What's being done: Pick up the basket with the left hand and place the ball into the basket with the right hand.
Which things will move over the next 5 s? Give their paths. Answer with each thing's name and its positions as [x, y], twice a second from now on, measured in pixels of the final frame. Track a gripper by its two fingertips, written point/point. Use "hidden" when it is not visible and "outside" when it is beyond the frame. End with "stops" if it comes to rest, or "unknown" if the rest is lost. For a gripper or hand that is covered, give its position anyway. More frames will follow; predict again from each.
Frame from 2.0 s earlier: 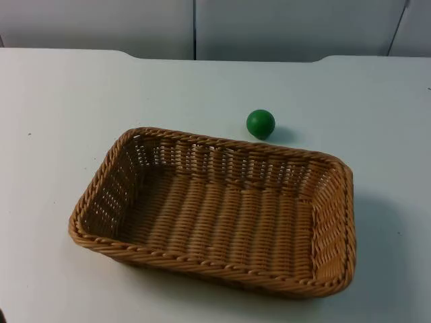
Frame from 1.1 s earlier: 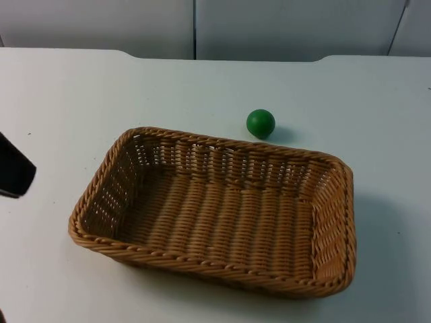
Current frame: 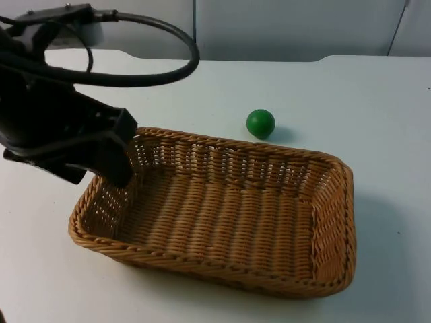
brown wicker basket: [217, 211] [217, 211] [216, 211] [207, 207] [177, 180] [166, 158] [166, 159] stops
robot's left gripper: [87, 182]/[125, 186] [94, 162]/[128, 174] [96, 184]/[126, 197] [114, 191]/[123, 191] [59, 178]/[68, 175] [49, 171]/[58, 167] stops

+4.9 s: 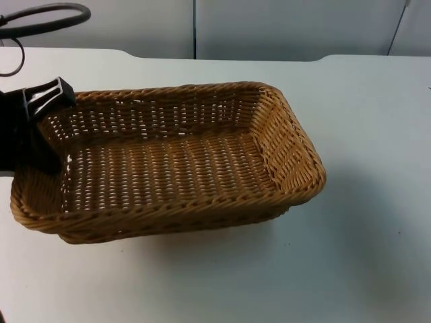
brown wicker basket: [167, 161] [168, 164] [168, 165] [165, 170] [162, 175] [161, 176] [161, 177] [161, 175] [162, 171] [162, 163] [160, 144]
robot's left gripper: [51, 174]/[59, 169] [51, 176]/[60, 172] [51, 177]/[60, 172] [48, 178]/[57, 174] [47, 180]/[56, 176] [46, 181]/[55, 177] [46, 181]/[55, 177] [45, 182]/[55, 178] [46, 183]/[55, 179] [46, 172]/[55, 168] [43, 157]/[52, 152]
robot's right gripper: outside [351, 28]/[351, 28] [306, 46]/[335, 61] [285, 86]/[315, 97] [270, 107]/[306, 118] [268, 99]/[303, 110] [267, 93]/[301, 104] [260, 107]/[292, 117] [263, 4]/[288, 9] outside outside

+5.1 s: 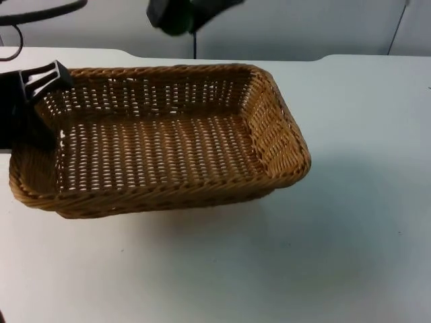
brown wicker basket: [160, 140] [164, 120] [172, 129] [175, 130] [176, 130] [174, 131] [171, 126] [169, 149] [168, 193] [167, 199] [167, 199]
green ball: [175, 17] [181, 117] [163, 97] [172, 96] [175, 106] [183, 139] [197, 152] [230, 185] [265, 219] [249, 184] [246, 171]
robot's left gripper: [46, 147]/[54, 143] [50, 133]/[59, 129] [57, 143]/[65, 138] [59, 145]/[67, 140] [59, 145]/[68, 140] [59, 145]/[68, 140] [57, 141]/[65, 136] [58, 156]/[67, 153] [62, 195]/[76, 190] [41, 200]/[86, 188] [11, 121]/[27, 116]
robot's right gripper: [180, 11]/[208, 15] [175, 109]/[201, 103] [155, 89]/[182, 82] [168, 88]/[194, 79] [173, 97]/[200, 88] [165, 69]/[195, 61] outside outside outside stops

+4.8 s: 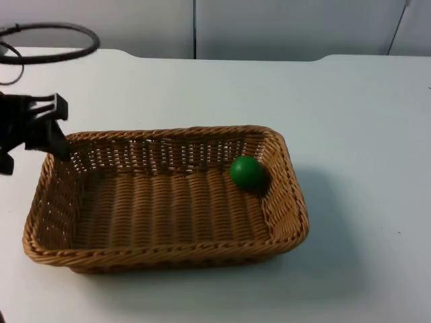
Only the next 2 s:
robot's left gripper: [15, 165]/[61, 152] outside outside outside outside

